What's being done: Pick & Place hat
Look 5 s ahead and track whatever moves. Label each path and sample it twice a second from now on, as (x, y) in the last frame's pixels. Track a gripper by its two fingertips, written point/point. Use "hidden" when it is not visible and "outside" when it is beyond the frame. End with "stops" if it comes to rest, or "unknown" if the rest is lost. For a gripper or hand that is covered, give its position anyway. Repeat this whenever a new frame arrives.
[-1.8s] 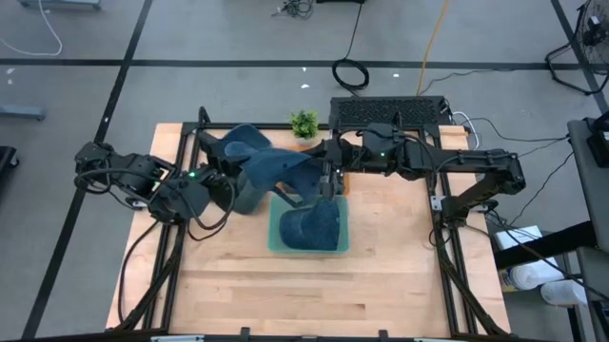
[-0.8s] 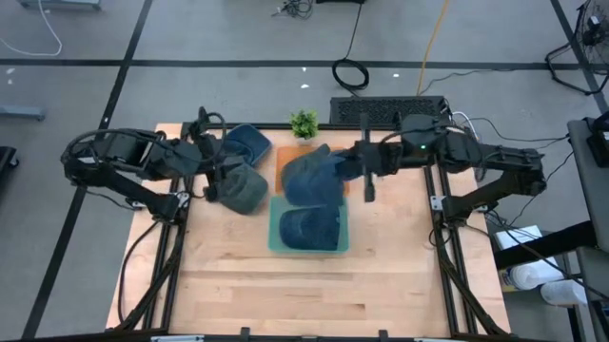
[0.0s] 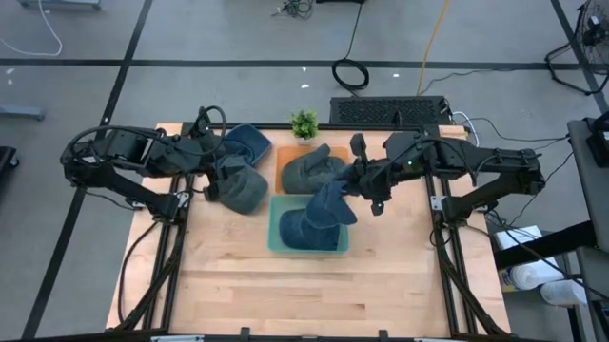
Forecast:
blue cap: (330, 204) (314, 215) (312, 218) (309, 222) stops
robot's right gripper: (332, 182)/(332, 182) (312, 192)/(312, 192) (299, 205)/(299, 205) (289, 217)/(289, 217) (295, 220)/(295, 220) (305, 224)/(305, 224) (309, 227)/(308, 227) (308, 223)/(303, 218) (318, 224)/(310, 215) (326, 228)/(319, 217) (327, 225)/(324, 211)

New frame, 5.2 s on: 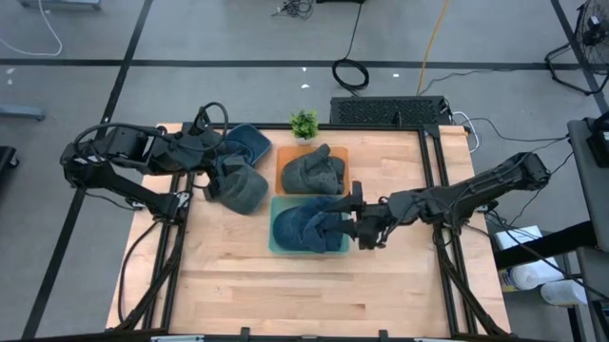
robot's left gripper: (237, 151)/(242, 166) (234, 158)/(242, 170) (239, 168)/(248, 178) (232, 177)/(243, 186) (220, 181)/(232, 188) (228, 177)/(238, 186) (229, 186)/(238, 194) (226, 193)/(233, 199) (232, 198)/(233, 199) (227, 195)/(227, 195) (228, 180)/(228, 180)
robot's right gripper: (326, 225)/(323, 211) (324, 218)/(324, 202) (324, 215)/(325, 199) stops

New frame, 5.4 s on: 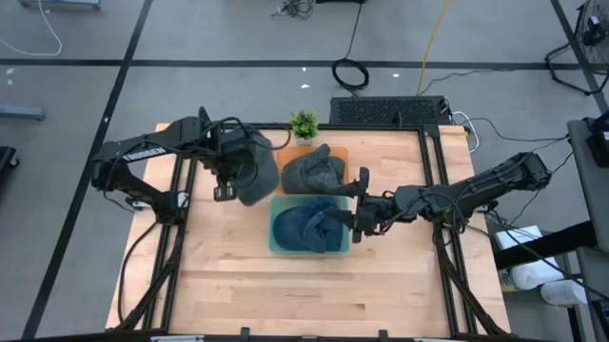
gray cap: (251, 169) (256, 172) (260, 176) (267, 177) (274, 178) (280, 178) (285, 178) (290, 178) (300, 172) (316, 158) (317, 152)
robot's left gripper: (234, 177)/(234, 177) (236, 175)/(236, 175) (238, 170)/(238, 170) (247, 172)/(247, 172) (259, 171)/(259, 171) (264, 170)/(264, 170) (264, 171)/(264, 171) (264, 172)/(264, 172) (267, 176)/(263, 183) (264, 166)/(264, 183) (265, 165)/(268, 182)
robot's right gripper: (323, 210)/(325, 193) (323, 198)/(327, 179) (326, 162)/(332, 148) (324, 147)/(327, 148) (314, 159)/(318, 161) (302, 169)/(308, 169) (289, 180)/(292, 181) (291, 176)/(291, 176) (303, 152)/(303, 152) (318, 144)/(318, 144) (320, 134)/(320, 134)

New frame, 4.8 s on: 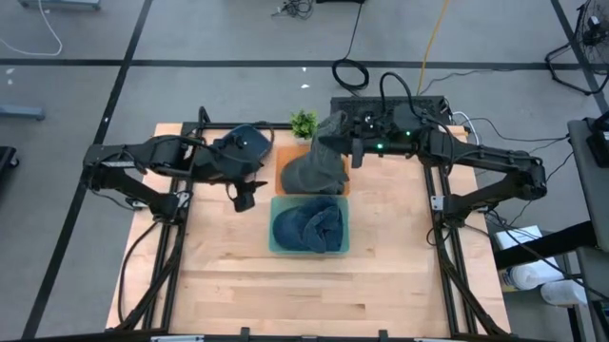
gray cap: (326, 150) (320, 154) (319, 158) (310, 164) stops
robot's right gripper: (319, 138)/(319, 138) (317, 134)/(317, 134) (311, 139)/(311, 139) (302, 148)/(302, 148) (291, 156)/(291, 156) (308, 162)/(308, 162) (319, 176)/(319, 176) (317, 173)/(317, 163) (326, 168)/(328, 152) (327, 168)/(332, 151) (319, 180)/(323, 161)

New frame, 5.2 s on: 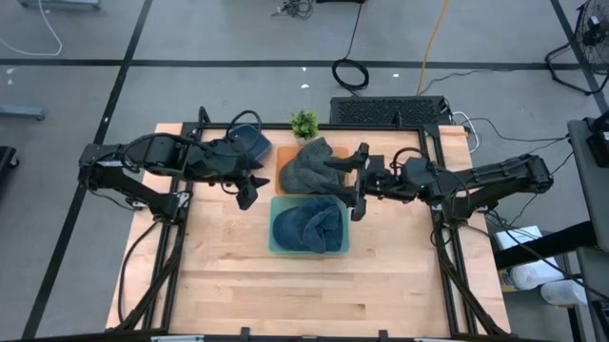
blue cap: (241, 151) (241, 151) (241, 151) (241, 151) (241, 151) (241, 151) (241, 151) (243, 150) (251, 147) (250, 133) (244, 107)
robot's left gripper: (263, 166)/(269, 180) (225, 157)/(238, 167) (219, 159)/(233, 167) (228, 169)/(244, 179) (230, 171)/(249, 182) (238, 166)/(256, 174) (241, 165)/(258, 172) (246, 167)/(252, 170) (258, 164)/(258, 164) (255, 137)/(255, 137) (244, 108)/(244, 108)

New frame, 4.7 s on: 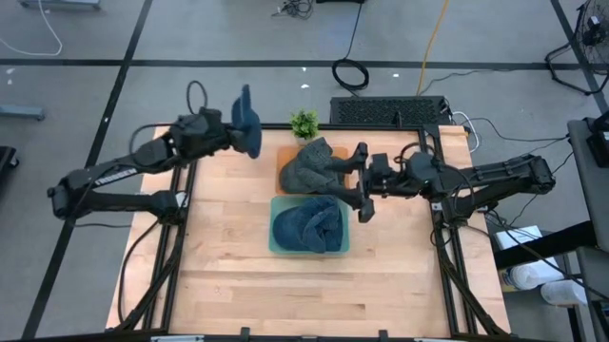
blue cap: (246, 124) (242, 96) (221, 70) (201, 68) (233, 86) (272, 90) (308, 99) (326, 110) (326, 113) (328, 122) (331, 130)
robot's left gripper: (250, 126)/(250, 127) (239, 95)/(239, 95) (209, 73)/(209, 74) (190, 86)/(190, 87) (225, 110)/(225, 111) (257, 114)/(257, 115) (300, 118)/(300, 119) (318, 133)/(318, 134) (318, 131)/(318, 132) (318, 130)/(318, 133) (311, 127)/(309, 138)
robot's right gripper: (325, 188)/(325, 168) (333, 175)/(331, 155) (337, 163)/(331, 151) (322, 150)/(314, 154) (316, 147)/(304, 157) (317, 146)/(303, 156) (334, 140)/(315, 149) (340, 141)/(320, 149) (334, 144)/(326, 147) (330, 146)/(329, 146) (340, 150)/(340, 150)

